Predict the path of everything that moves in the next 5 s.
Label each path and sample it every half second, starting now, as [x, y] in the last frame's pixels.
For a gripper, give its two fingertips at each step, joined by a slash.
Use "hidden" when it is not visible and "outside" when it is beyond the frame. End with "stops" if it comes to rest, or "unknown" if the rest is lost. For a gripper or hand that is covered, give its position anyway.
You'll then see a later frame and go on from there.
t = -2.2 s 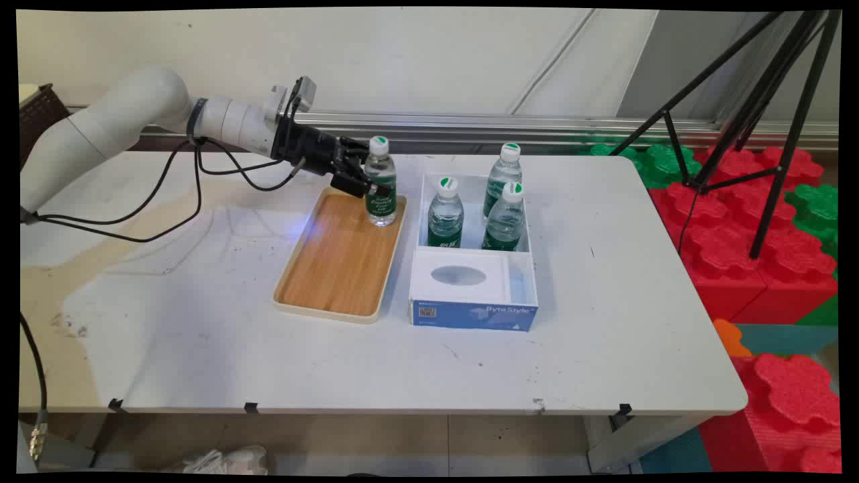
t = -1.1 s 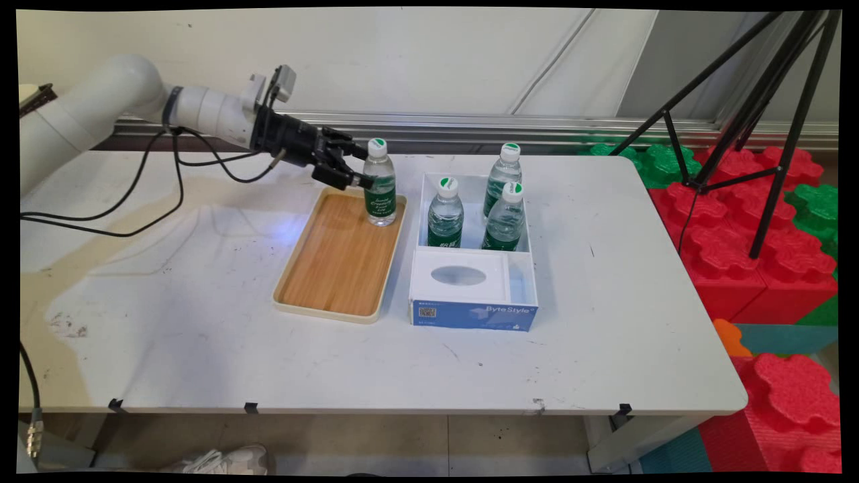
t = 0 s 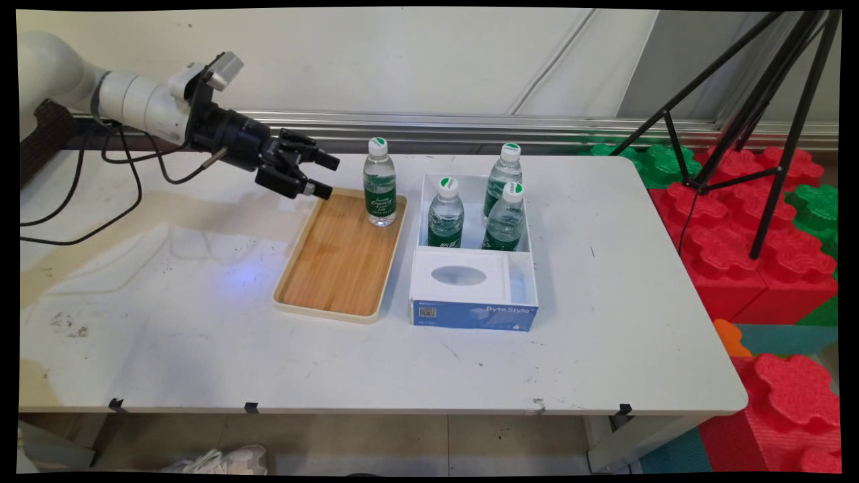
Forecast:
robot gripper: [330, 193]/[337, 164] [350, 201]/[352, 172] [370, 209]/[368, 181] [375, 227]/[370, 197] [386, 233]/[376, 203] [403, 229]/[391, 200] [420, 225]/[406, 195] [434, 225]/[419, 195] [448, 225]/[432, 196] [453, 228]/[435, 198] [456, 231]/[437, 201]

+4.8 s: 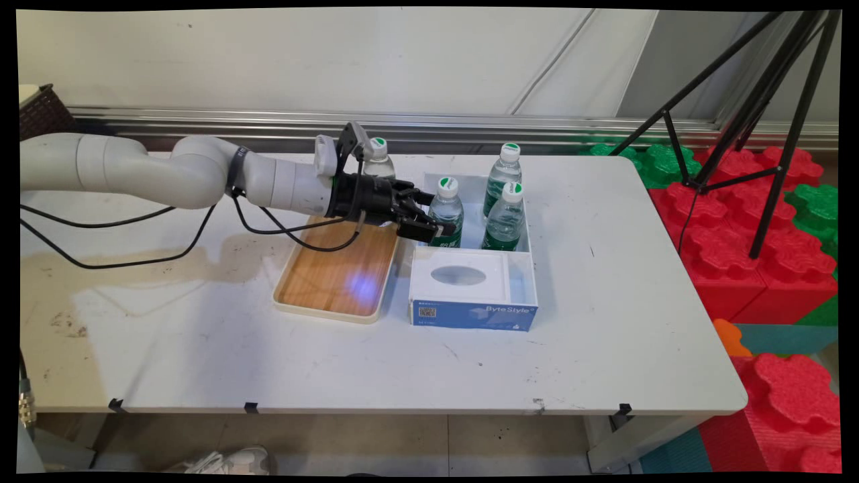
water bottle with green label: [446, 221] [446, 222] [450, 225] [450, 227] [445, 208] [439, 185] [423, 166] [386, 178] [359, 206] [350, 231] [349, 247]
robot gripper: [455, 229]/[436, 200] [458, 234]/[439, 203] [460, 236]/[447, 211] [460, 237]/[447, 213] [457, 217]/[442, 193] [452, 191]/[437, 168] [435, 171]/[420, 147] [394, 185]/[384, 157] [366, 212]/[359, 184] [356, 237]/[351, 209] [355, 253]/[349, 225]

